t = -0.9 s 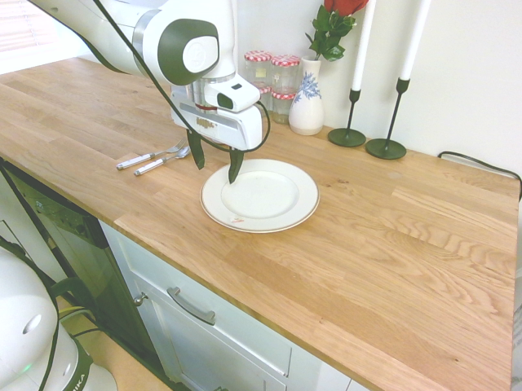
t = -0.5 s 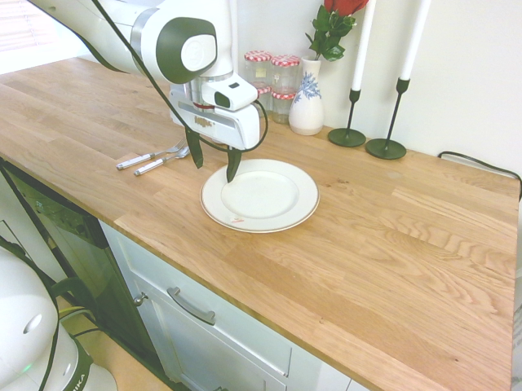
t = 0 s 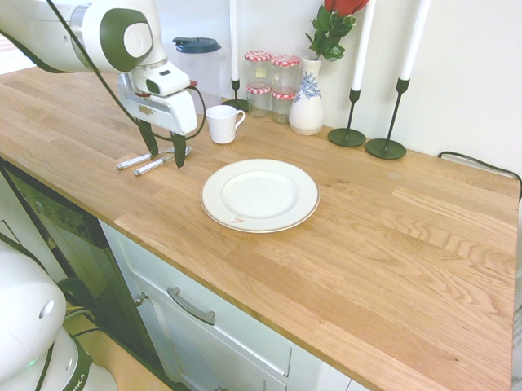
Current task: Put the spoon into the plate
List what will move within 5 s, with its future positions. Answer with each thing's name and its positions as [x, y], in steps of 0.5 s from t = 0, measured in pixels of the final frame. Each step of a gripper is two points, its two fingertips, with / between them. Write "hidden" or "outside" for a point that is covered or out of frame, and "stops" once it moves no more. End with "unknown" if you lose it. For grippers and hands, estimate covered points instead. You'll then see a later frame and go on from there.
white-handled spoon: [163, 161] [164, 162] [165, 162] [165, 162] [165, 162] [165, 161] [175, 158] [202, 153] [228, 148] [247, 161] [266, 173]
gripper: [179, 164]/[155, 153] [166, 175]/[146, 164] [167, 178]/[146, 167] [167, 177]/[146, 166] [161, 172]/[149, 166] [154, 169]/[149, 166] [153, 168]/[152, 167] [175, 159]/[173, 159] [216, 154]/[214, 153] [255, 172]/[253, 171] [273, 188]/[271, 187]

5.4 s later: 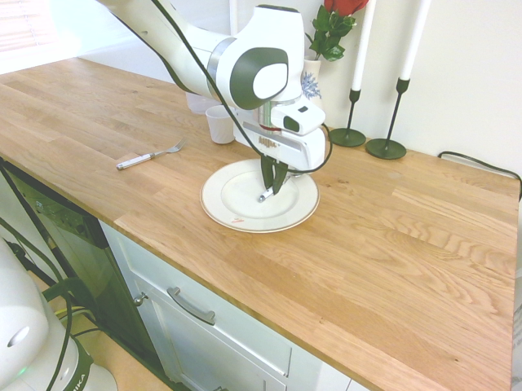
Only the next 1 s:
white-handled spoon: [281, 183] [277, 187] [273, 190]
gripper: [274, 189]/[272, 188] [272, 192]/[270, 191] [269, 201]/[258, 195]

